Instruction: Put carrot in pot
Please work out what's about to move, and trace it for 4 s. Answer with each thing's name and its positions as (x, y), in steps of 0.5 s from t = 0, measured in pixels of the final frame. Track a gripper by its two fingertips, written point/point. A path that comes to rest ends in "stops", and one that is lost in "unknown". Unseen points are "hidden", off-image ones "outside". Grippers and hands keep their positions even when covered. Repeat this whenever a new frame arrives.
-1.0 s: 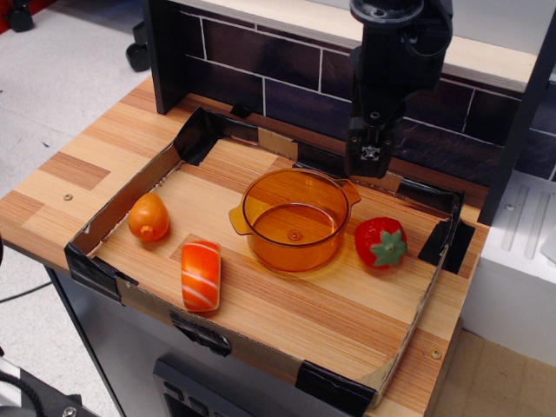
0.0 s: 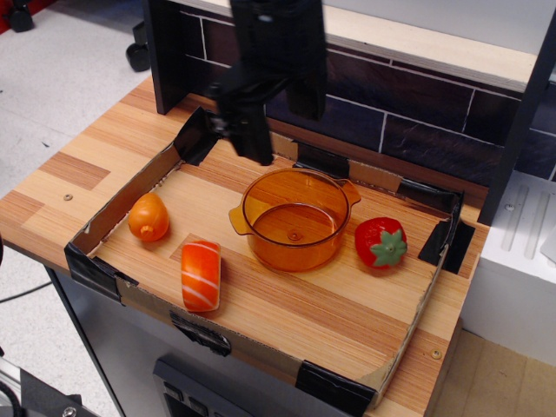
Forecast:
orange toy carrot: (149, 217) (149, 217) (149, 217) (149, 217) (152, 216) (160, 185) (226, 149) (291, 171) (289, 207)
black robot gripper: (261, 163)/(310, 118) (140, 168)/(210, 140) (104, 201)/(174, 173) (120, 224)/(178, 195) (127, 235)/(171, 208) (134, 198)/(172, 173) (197, 164)/(233, 136) (263, 180)/(296, 152) (261, 185)/(297, 154)

